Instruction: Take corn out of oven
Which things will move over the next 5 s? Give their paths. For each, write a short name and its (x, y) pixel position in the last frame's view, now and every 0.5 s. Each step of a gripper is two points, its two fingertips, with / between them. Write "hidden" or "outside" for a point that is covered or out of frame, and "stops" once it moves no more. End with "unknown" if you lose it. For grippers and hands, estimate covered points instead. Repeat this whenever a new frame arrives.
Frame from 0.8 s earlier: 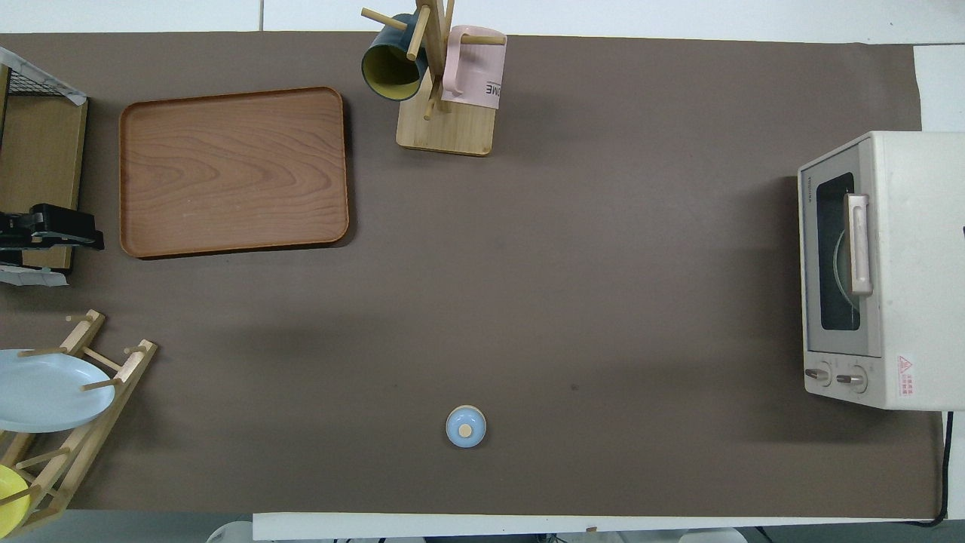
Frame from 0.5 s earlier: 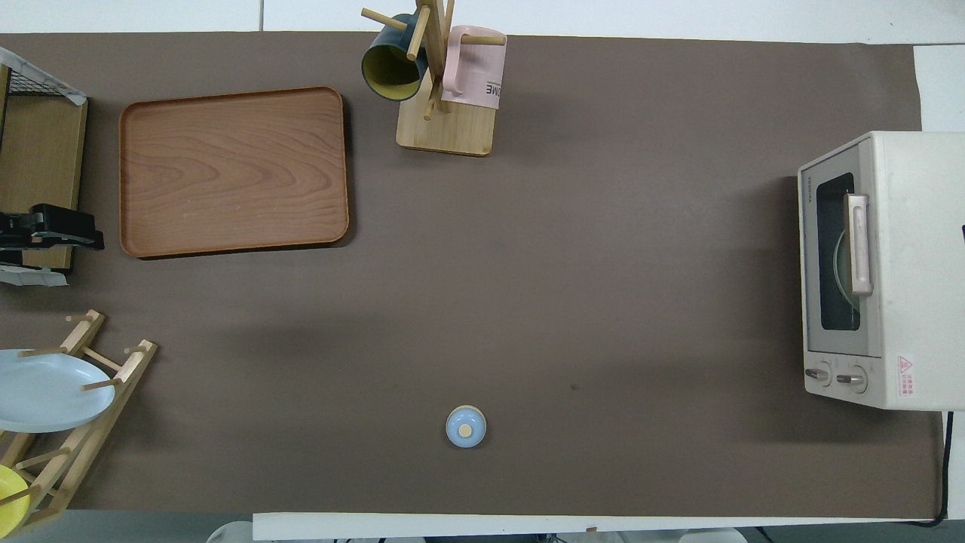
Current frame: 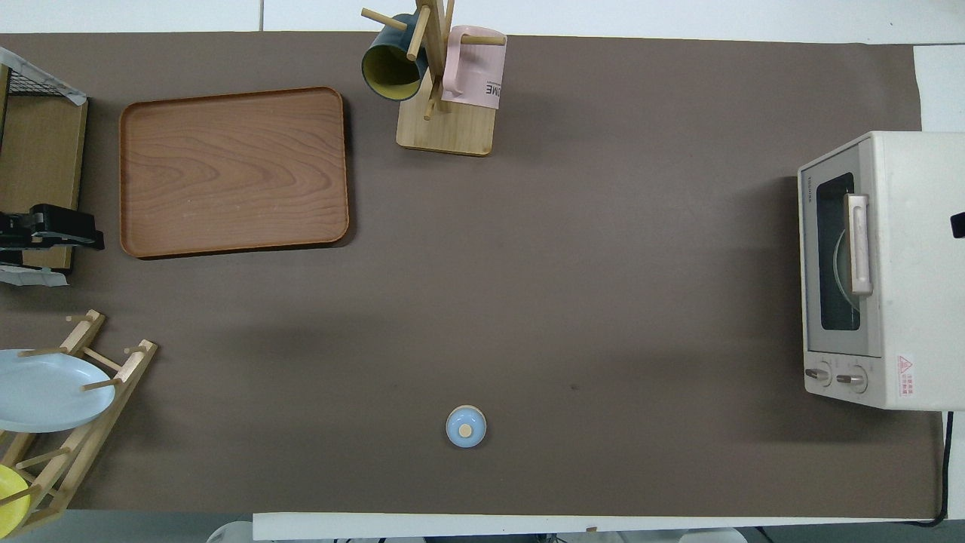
toaster oven door with glass window: (838, 249) (838, 249) (838, 249) (821, 250) (793, 253) (765, 257) (757, 259) stops
light green plate: (879, 267) (879, 267) (879, 267) hidden hidden (838, 268) (829, 268) (829, 268) (829, 268) hidden hidden
robot's right gripper: outside/(962, 228) (923, 227)/(905, 229) (862, 240)/(861, 240) (854, 240)/(853, 240) (759, 238)/(758, 239) (708, 235)/(707, 235) (694, 237)/(694, 237) (695, 226)/(685, 226) (790, 253)/(750, 249) (785, 266)/(755, 266) (749, 257)/(747, 257)

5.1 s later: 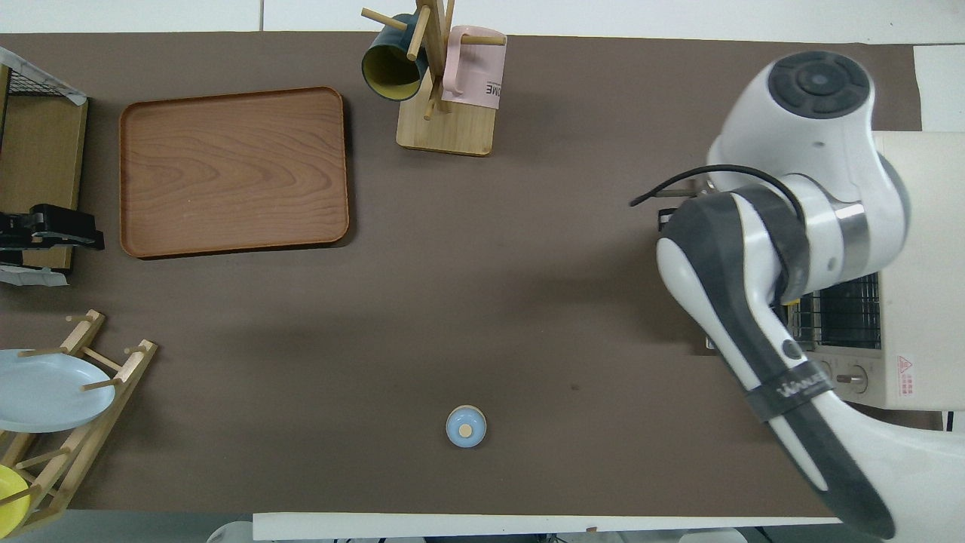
toaster oven door with glass window: (757, 259) (757, 259) (757, 259) (757, 259) (757, 259) (757, 259) (757, 259) (757, 259) (761, 257) hidden (838, 249)
light green plate: hidden (508, 269) (378, 307) (360, 311) stops
yellow corn cob: hidden (530, 274) (391, 312) (355, 314) (372, 314) (374, 314) (374, 314) (258, 216) (226, 160) (232, 146) (241, 145)
robot's left gripper: (93, 239)/(17, 254) (93, 239)/(17, 254) (93, 240)/(17, 254) (92, 246)/(17, 262) (217, 257)/(151, 270) (404, 291)/(349, 299) (399, 289)/(360, 296) (280, 203)/(252, 207) (248, 138)/(210, 141) (149, 144)/(72, 147) (45, 193)/outside
robot's right gripper: (700, 246)/(698, 246) (451, 259)/(449, 258) (316, 306)/(312, 305) (318, 305)/(282, 296) (511, 219)/(445, 206) (647, 242)/(623, 240) (668, 256)/(666, 256) (696, 257)/(695, 257) (710, 254)/(709, 254) (800, 238)/(799, 239) (857, 231)/(835, 235)

